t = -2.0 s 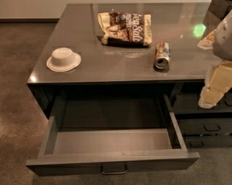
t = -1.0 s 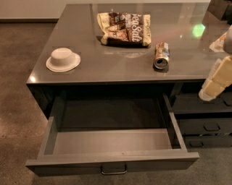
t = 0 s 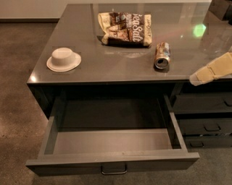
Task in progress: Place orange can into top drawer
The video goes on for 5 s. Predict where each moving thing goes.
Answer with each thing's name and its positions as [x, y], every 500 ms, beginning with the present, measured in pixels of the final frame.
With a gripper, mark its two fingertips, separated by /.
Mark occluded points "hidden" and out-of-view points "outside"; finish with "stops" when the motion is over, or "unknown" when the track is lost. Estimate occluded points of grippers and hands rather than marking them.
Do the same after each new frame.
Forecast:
robot gripper: [192, 81]/[213, 70] [192, 70]/[212, 64] [190, 57]/[210, 54] [188, 44]/[207, 44] [179, 36]/[199, 37] [166, 30]/[187, 31] [157, 28]/[178, 29] [143, 33]/[166, 33] [129, 38]/[154, 38] [128, 44]/[156, 42] [127, 50]/[157, 47]

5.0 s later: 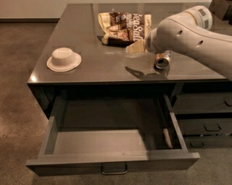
orange can: [162, 56] [156, 56] [150, 56] [145, 57] [143, 57] [150, 53] [165, 57] [180, 72] [190, 87] [185, 88] [167, 93]
robot gripper: [127, 50]/[157, 47] [127, 53]/[154, 50] [132, 54]/[151, 50] [134, 54]/[148, 50] [131, 54]/[146, 50] [138, 50]/[151, 47] [152, 55]/[163, 51] [166, 71]/[177, 66] [175, 86]/[186, 79] [171, 87]/[181, 80] [152, 93]/[164, 85]

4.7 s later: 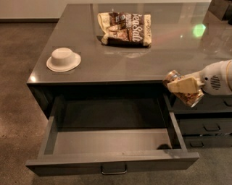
orange can: [183, 89] [159, 96] [129, 101] [130, 99] [112, 100] [85, 106] [72, 114] [66, 119] [65, 120] [66, 122] [69, 123]
robot gripper: [169, 87]/[179, 80] [144, 95]/[157, 87] [114, 101]/[128, 92] [115, 100]/[129, 90] [97, 101]/[111, 92] [70, 108]/[85, 99] [59, 118]/[73, 108] [53, 122]/[67, 113] [52, 123]/[66, 115] [53, 123]/[68, 115] [57, 125]/[72, 116]

